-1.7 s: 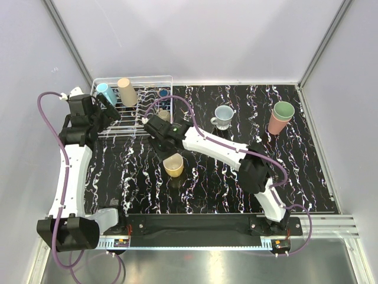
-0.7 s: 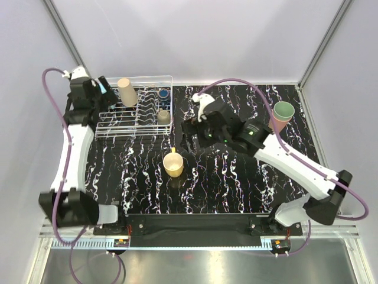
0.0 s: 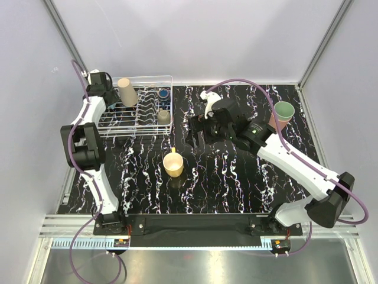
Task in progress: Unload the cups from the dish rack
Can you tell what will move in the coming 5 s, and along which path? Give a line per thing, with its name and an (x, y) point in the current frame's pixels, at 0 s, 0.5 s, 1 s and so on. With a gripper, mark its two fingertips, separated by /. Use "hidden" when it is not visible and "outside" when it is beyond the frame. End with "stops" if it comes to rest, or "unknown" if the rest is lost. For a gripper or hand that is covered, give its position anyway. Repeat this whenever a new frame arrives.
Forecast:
light blue mug: (107, 95) (107, 95) (107, 95) (108, 99) (110, 99) (125, 94) (150, 93) (168, 97) (177, 101) (197, 112) (227, 138)
robot's left gripper: (101, 106)/(113, 100) (102, 102)/(110, 98) (106, 102)/(108, 101) (107, 103)/(108, 103) (106, 104)/(108, 104) (119, 101)/(120, 100) (150, 103)/(151, 102) (166, 106)/(167, 105) (170, 108)/(171, 105) (169, 113)/(176, 105) (157, 118)/(169, 111)
robot's right gripper: (187, 140)/(205, 132) (184, 139)/(202, 132) (185, 138)/(203, 131) (184, 137)/(202, 130) (182, 139)/(199, 133) (175, 124)/(191, 124) (176, 103)/(188, 108) (171, 101)/(180, 104) (175, 102)/(175, 102) (193, 110)/(194, 110) (219, 138)/(220, 138)

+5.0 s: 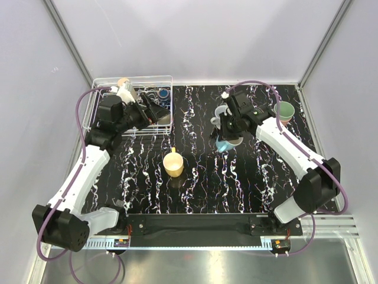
light blue mug: (230, 140) (233, 154) (232, 157) stops
tall beige tumbler: (127, 92) (127, 92) (127, 92) (127, 92) (127, 92) (127, 92) (127, 92) (127, 92) (128, 92) (128, 92) (124, 81)
robot's left gripper: (157, 118)/(169, 111) (150, 120)/(165, 114) (147, 120)/(163, 115) (140, 117)/(158, 111) (127, 109)/(147, 103) (115, 98)/(135, 92) (111, 89)/(129, 84) (116, 89)/(133, 86) (117, 88)/(133, 85) (119, 87)/(131, 85) (111, 75)/(124, 72)
robot's right gripper: (220, 139)/(221, 139) (223, 155)/(225, 155) (222, 158)/(225, 158) (215, 148)/(226, 146) (212, 134)/(232, 132) (206, 129)/(226, 126) (202, 129)/(220, 125) (199, 130)/(217, 126) (199, 129)/(217, 126) (198, 131)/(215, 127) (195, 131)/(212, 128)

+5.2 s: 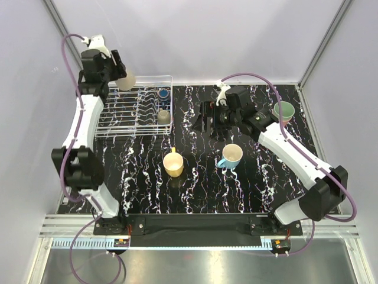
tall beige tumbler: (122, 76) (154, 82) (171, 95) (177, 100) (212, 95) (267, 86) (285, 99) (284, 112) (282, 117) stops
robot's left gripper: (109, 69)/(123, 67) (141, 80)/(147, 74) (160, 95)/(161, 87) (163, 101)/(163, 93) (159, 107)/(164, 99) (150, 113)/(160, 108) (147, 118)/(159, 113) (146, 118)/(158, 113) (145, 118)/(158, 113) (141, 118)/(156, 114) (136, 109)/(153, 106)
robot's right gripper: (193, 127)/(210, 126) (185, 113)/(199, 114) (181, 103)/(190, 103) (182, 103)/(182, 103) (210, 96)/(210, 96) (262, 85)/(262, 85) (279, 95)/(279, 95) (282, 104)/(282, 104) (275, 111)/(279, 112) (273, 102)/(284, 104) (267, 92)/(287, 98)

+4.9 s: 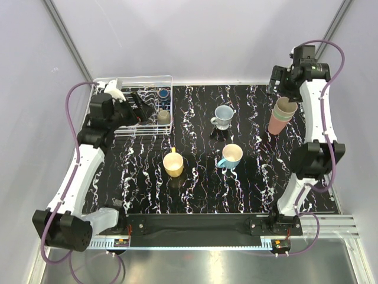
small grey-brown cup: (164, 117) (164, 117) (164, 117) (164, 117) (164, 117) (164, 117) (164, 116) (164, 111) (168, 102) (177, 94) (184, 94)
robot's left gripper: (137, 113)/(154, 109) (140, 96)/(158, 100) (154, 104)/(164, 112) (159, 108)/(166, 117) (159, 113)/(167, 121) (159, 114)/(167, 121) (159, 113)/(167, 119) (158, 108)/(168, 112) (156, 101)/(168, 103) (170, 95)/(179, 94) (182, 96)/(188, 94)
robot's right gripper: (268, 95)/(288, 100) (252, 96)/(269, 103) (244, 95)/(260, 101) (244, 94)/(259, 99) (243, 93)/(259, 99) (243, 94)/(258, 100) (241, 96)/(256, 101) (232, 100)/(247, 105) (204, 101)/(216, 106) (196, 91)/(201, 98) (188, 89)/(191, 95)

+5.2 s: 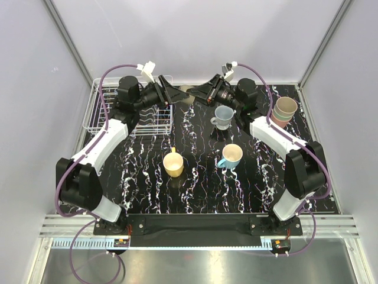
small grey-brown cup: (187, 95) (187, 96) (196, 109) (202, 128) (204, 143) (203, 144) (203, 144) (201, 144) (199, 145) stops
robot's left gripper: (183, 97)/(189, 95) (181, 101)/(188, 99) (163, 104)/(177, 103) (138, 108)/(158, 104) (134, 115)/(154, 113) (134, 116)/(154, 115) (134, 116)/(155, 115) (135, 117)/(155, 117) (136, 113)/(157, 114) (144, 98)/(163, 106) (151, 93)/(162, 103)
robot's right gripper: (187, 91)/(188, 93) (187, 94)/(187, 94) (194, 102)/(194, 102) (194, 133)/(194, 133) (198, 142)/(198, 142) (198, 146)/(199, 146) (196, 143)/(198, 143) (195, 143)/(198, 142) (192, 136)/(197, 135) (194, 126)/(209, 124) (202, 122)/(222, 119)

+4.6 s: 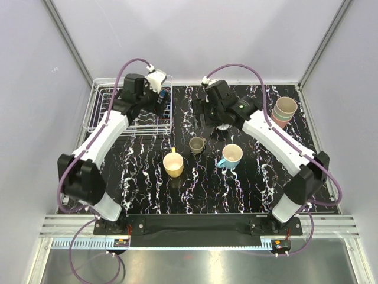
small dark blue mug: (164, 96) (164, 96) (164, 96) (164, 96) (164, 96) (164, 96) (162, 92) (165, 86) (171, 83) (180, 88) (181, 89)
robot's left gripper: (149, 97)/(165, 106) (150, 93)/(161, 104) (157, 92)/(165, 106) (159, 88)/(166, 102) (160, 89)/(168, 102) (161, 91)/(168, 101) (160, 90)/(168, 99) (157, 82)/(167, 89) (167, 78)/(175, 84) (175, 85)/(181, 89) (178, 86)/(184, 90)
robot's right gripper: (195, 125)/(214, 121) (205, 121)/(225, 118) (205, 119)/(225, 116) (205, 120)/(224, 117) (203, 120)/(223, 117) (201, 121)/(220, 118) (200, 122)/(218, 120) (193, 119)/(210, 118) (193, 88)/(200, 94) (191, 81)/(191, 85) (188, 85)/(188, 88)

